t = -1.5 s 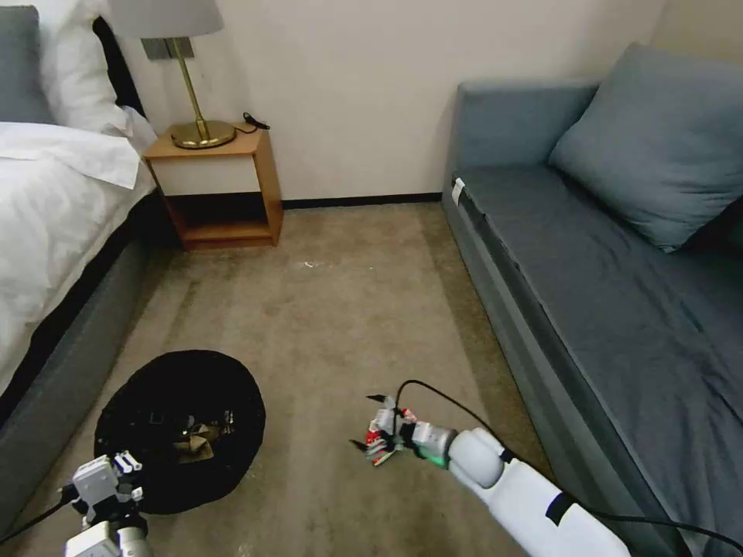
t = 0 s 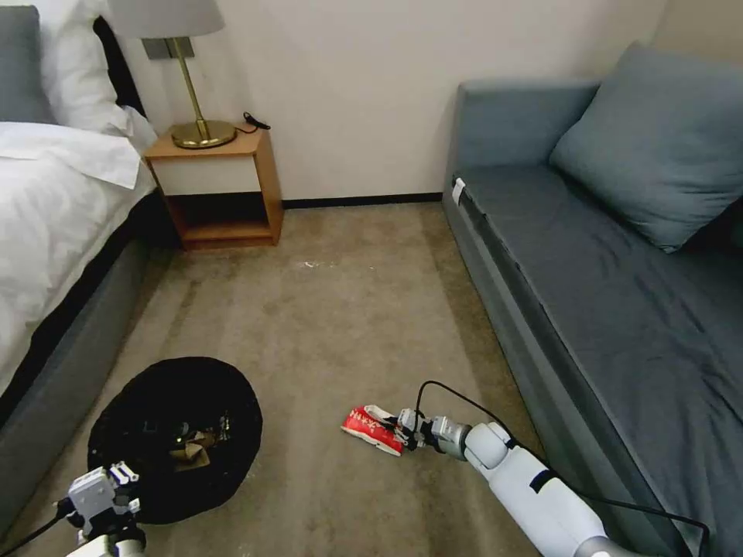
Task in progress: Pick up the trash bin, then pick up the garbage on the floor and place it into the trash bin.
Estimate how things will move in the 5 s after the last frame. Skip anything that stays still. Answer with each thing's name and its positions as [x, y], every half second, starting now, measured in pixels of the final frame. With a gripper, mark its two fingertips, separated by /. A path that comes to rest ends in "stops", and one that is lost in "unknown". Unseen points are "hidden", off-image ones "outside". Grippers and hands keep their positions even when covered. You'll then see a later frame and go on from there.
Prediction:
trash bin with black liner: [175, 440] [178, 440] [182, 439] [187, 441] [182, 440] [171, 435] [165, 441] [163, 455] [161, 467] stops
red and white wrapper: [374, 429] [346, 399] [261, 399] [206, 414] [203, 421] [204, 427] [198, 436] [187, 448] [179, 458] stops
robot's left gripper: [105, 445]/[107, 444] [105, 444]/[107, 443] [116, 445]/[118, 444] [116, 446]/[118, 445] [119, 451]/[121, 450] [109, 452]/[110, 450] [107, 480]/[108, 478] [113, 506]/[116, 502] [60, 501]/[94, 464] outside/[68, 430] [86, 430]/[168, 411]
robot's right gripper: [384, 420]/[383, 424] [375, 407]/[375, 407] [277, 376]/[276, 376] [223, 420]/[222, 421] [231, 413]/[217, 426] [305, 358]/[271, 389] [394, 315]/[357, 338] [403, 317]/[365, 342] [408, 315]/[368, 338] [449, 315]/[406, 330] [496, 337]/[455, 336]

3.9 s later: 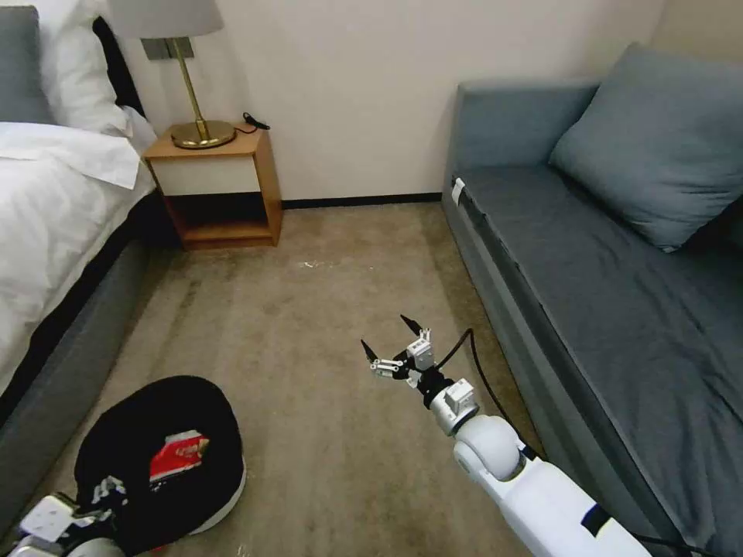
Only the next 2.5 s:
robot's left gripper: [77, 501]/[102, 471] outside/[62, 437] [76, 428]/[161, 407] [106, 430]/[182, 414] stops
robot's right gripper: [404, 317]/[364, 340] [444, 316]/[400, 332] [493, 332]/[451, 331] [495, 356]/[455, 354] [504, 359]/[463, 357] [503, 359]/[462, 356]

